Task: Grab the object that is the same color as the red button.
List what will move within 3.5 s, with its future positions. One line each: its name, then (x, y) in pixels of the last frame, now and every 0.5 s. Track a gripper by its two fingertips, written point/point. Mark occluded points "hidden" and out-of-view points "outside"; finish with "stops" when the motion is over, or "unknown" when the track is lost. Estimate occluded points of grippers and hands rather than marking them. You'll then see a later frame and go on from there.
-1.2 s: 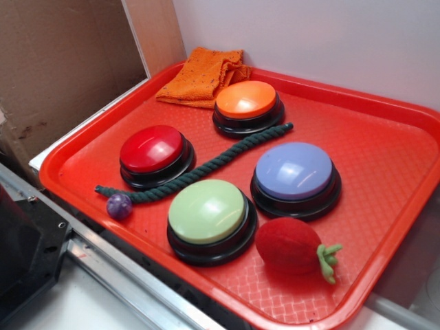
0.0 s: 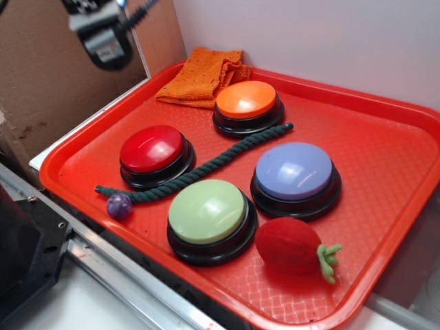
red plush strawberry: (294, 248) (294, 248) (294, 248) (294, 248) (297, 249) (298, 249) (291, 240) (239, 142)
robot's right gripper: (124, 14)/(128, 53) (232, 77)/(196, 136) (274, 136)/(221, 190) (297, 206)/(249, 258) (318, 233)/(271, 286) (328, 244)/(283, 294) (317, 244)/(289, 279) (246, 142)/(234, 172)

